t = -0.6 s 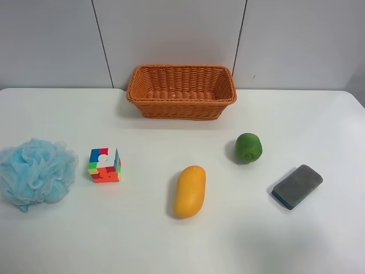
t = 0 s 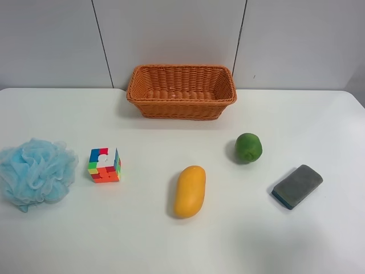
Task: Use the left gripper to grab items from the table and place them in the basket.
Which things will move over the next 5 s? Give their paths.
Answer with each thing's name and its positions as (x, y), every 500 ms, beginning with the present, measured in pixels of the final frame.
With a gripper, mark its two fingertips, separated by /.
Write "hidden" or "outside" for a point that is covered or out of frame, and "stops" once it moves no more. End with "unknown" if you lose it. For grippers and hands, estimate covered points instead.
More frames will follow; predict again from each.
multicolored puzzle cube: (105, 165) (105, 165) (105, 165) (105, 165) (105, 165) (105, 165) (105, 165) (105, 165) (108, 165) (108, 147) (105, 122)
left gripper: outside outside outside outside (17, 130)/(78, 126) (66, 152)/(119, 146) (82, 163)/(130, 158) (87, 172)/(133, 168) (94, 170)/(127, 170) (92, 149)/(125, 151) (88, 123)/(124, 127)

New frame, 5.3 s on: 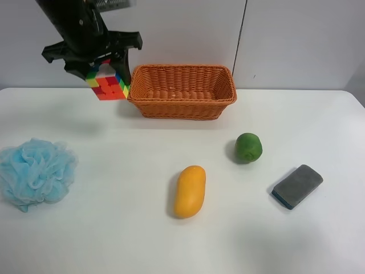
multicolored puzzle cube: (108, 80) (141, 59) (160, 77) (166, 93) (174, 93) stops
left gripper: (90, 81)/(128, 84) (126, 57)/(157, 63) (148, 75)/(173, 80) (155, 92)/(178, 95) (155, 95)/(186, 96) (129, 64)/(168, 67) (95, 22)/(143, 29) outside outside outside outside

